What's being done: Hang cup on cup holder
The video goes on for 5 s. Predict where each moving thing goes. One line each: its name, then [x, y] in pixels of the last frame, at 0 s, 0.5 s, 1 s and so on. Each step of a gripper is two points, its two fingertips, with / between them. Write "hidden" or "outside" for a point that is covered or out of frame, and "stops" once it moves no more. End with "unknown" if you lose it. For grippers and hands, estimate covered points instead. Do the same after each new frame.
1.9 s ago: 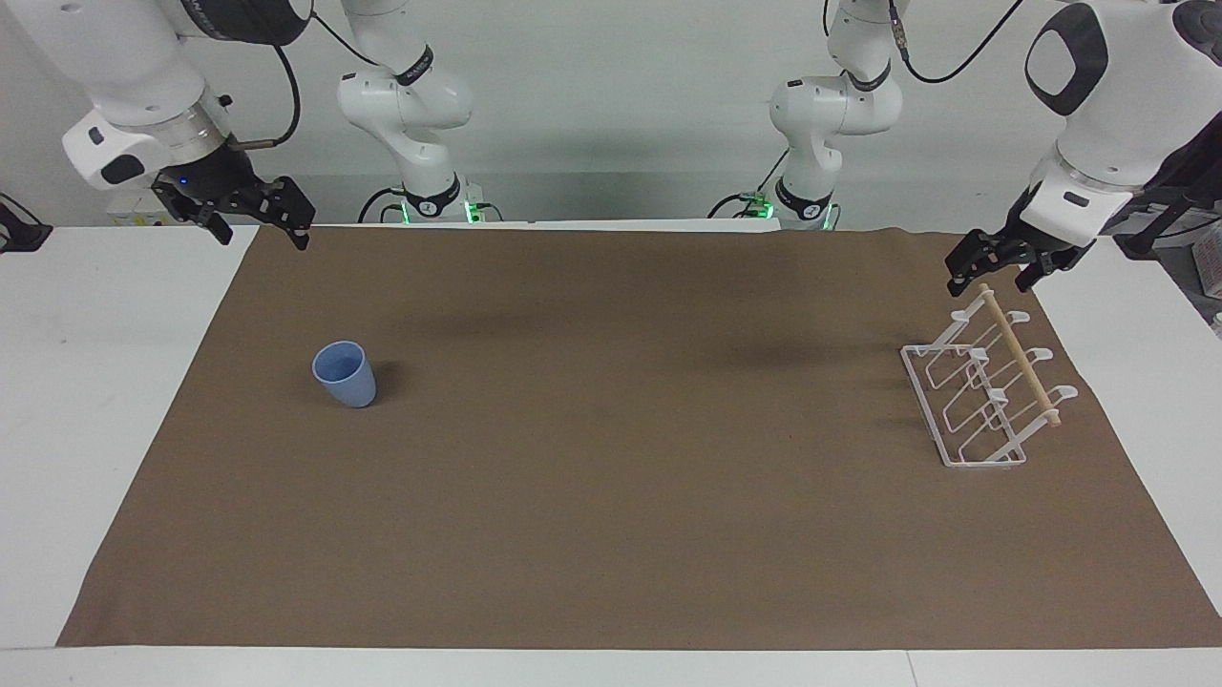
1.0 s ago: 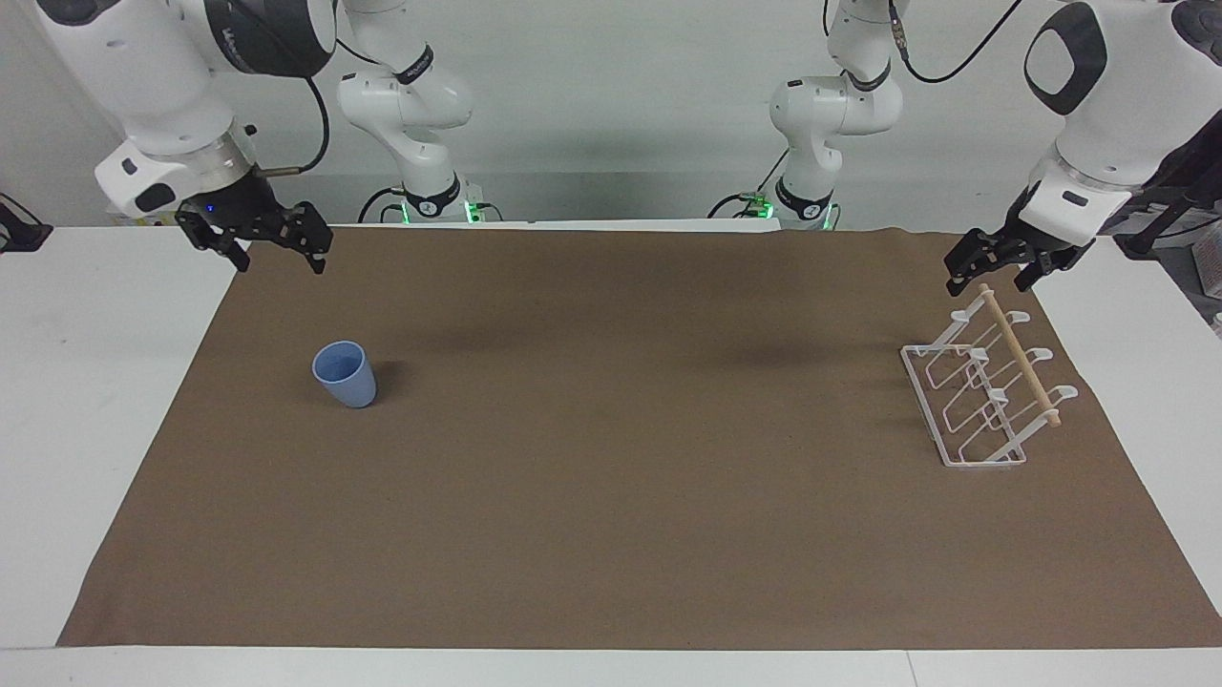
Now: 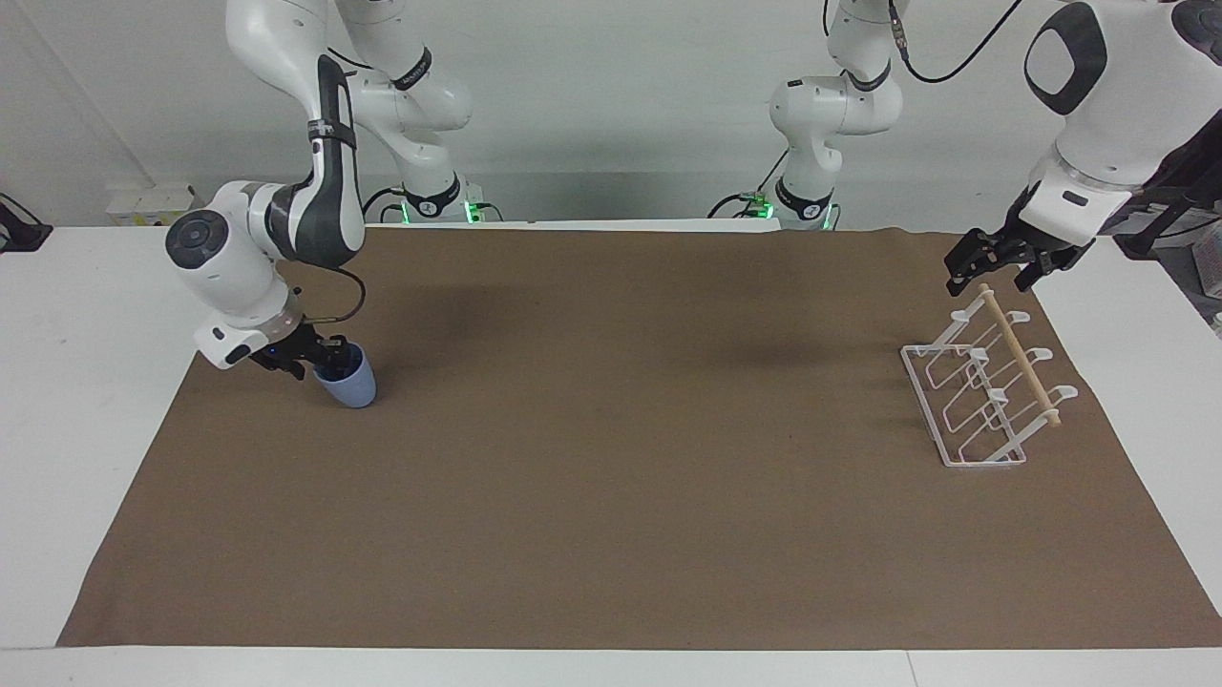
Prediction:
blue plastic cup: [346, 374] [345, 373] [417, 330] [573, 289] [654, 281] [692, 278] stops
robot's left gripper: [957, 289]/[1020, 285] [957, 289]/[1020, 285] [965, 289]/[1027, 284] [948, 269]/[1008, 263] [873, 287]/[911, 260] [823, 310]/[825, 268] [772, 308]/[764, 261] [728, 311]/[716, 264] [706, 320]/[692, 273] stops
robot's right gripper: [299, 373]/[340, 372] [321, 375]/[324, 375] [395, 338]/[397, 337] [559, 299]/[561, 298] [671, 275]/[672, 274] [675, 277]/[677, 276] stops

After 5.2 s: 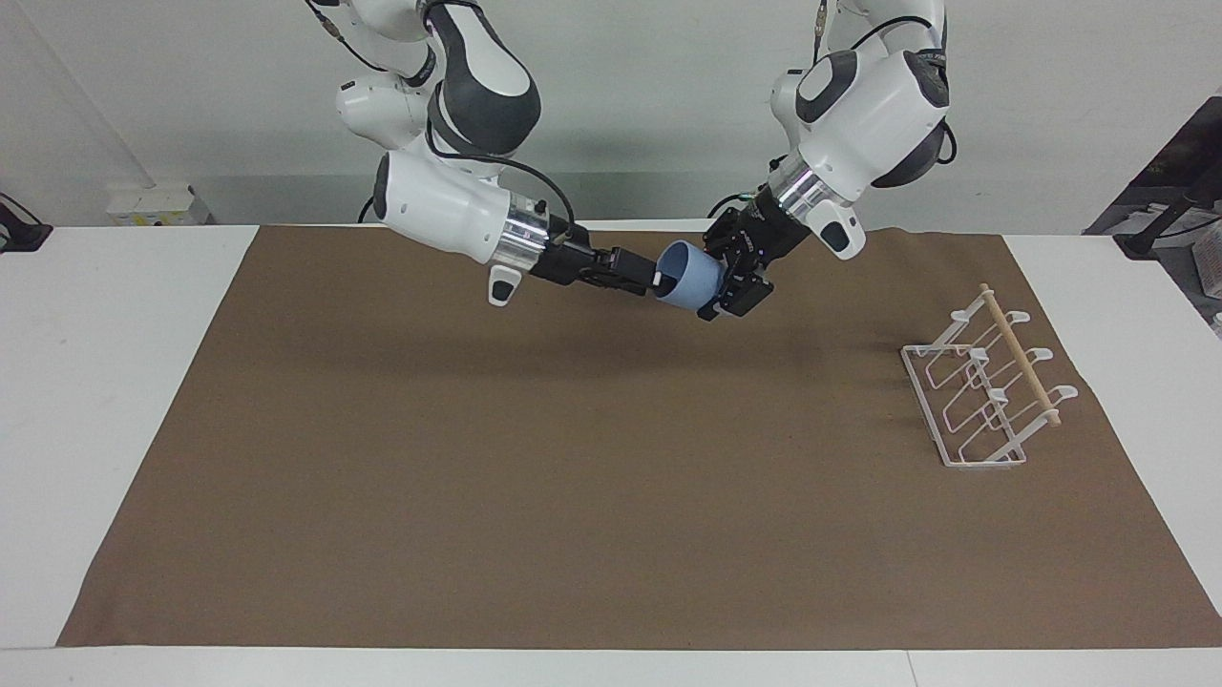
blue plastic cup: [699, 279] [810, 303] [966, 316] [1019, 345] [1043, 382] [1037, 385] [1037, 392] [1028, 393] [1000, 403] [976, 414] [975, 411]
robot's left gripper: [706, 317]/[696, 280] [819, 334]/[810, 296] [995, 344]/[978, 306] [1082, 380]/[1068, 337] [1071, 408]/[1062, 363] [1062, 410]/[1055, 366] [1063, 415]/[1056, 372] [1050, 416]/[1043, 374] [1030, 413]/[1025, 372] [1027, 415]/[1018, 365] [1037, 399]/[1030, 344]
robot's right gripper: [643, 289]/[669, 288] [529, 317]/[569, 313] [397, 342]/[455, 341] [288, 265]/[357, 274] [218, 222]/[291, 235] [226, 225]/[298, 236] stops

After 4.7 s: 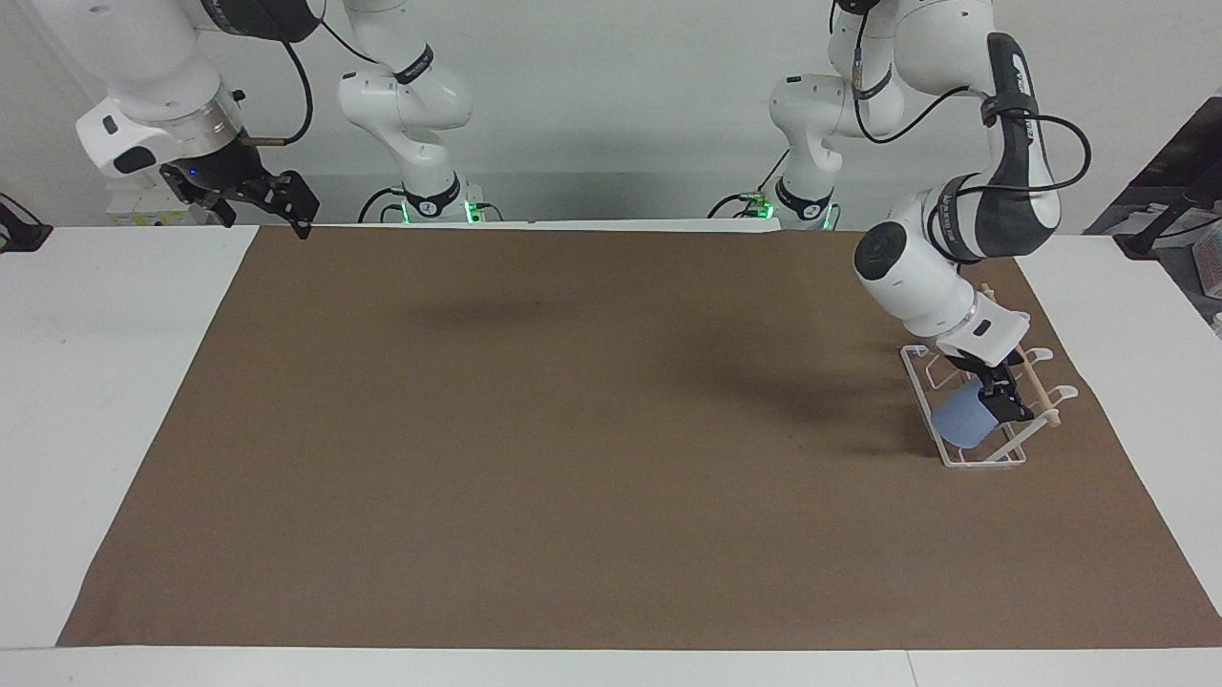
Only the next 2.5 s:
robot's left gripper: [1030, 414]/[1020, 363] [1029, 375]/[1030, 319] [989, 328]/[1022, 285] [973, 313]/[1032, 297] [986, 297]/[1050, 291] [970, 297]/[1033, 292]

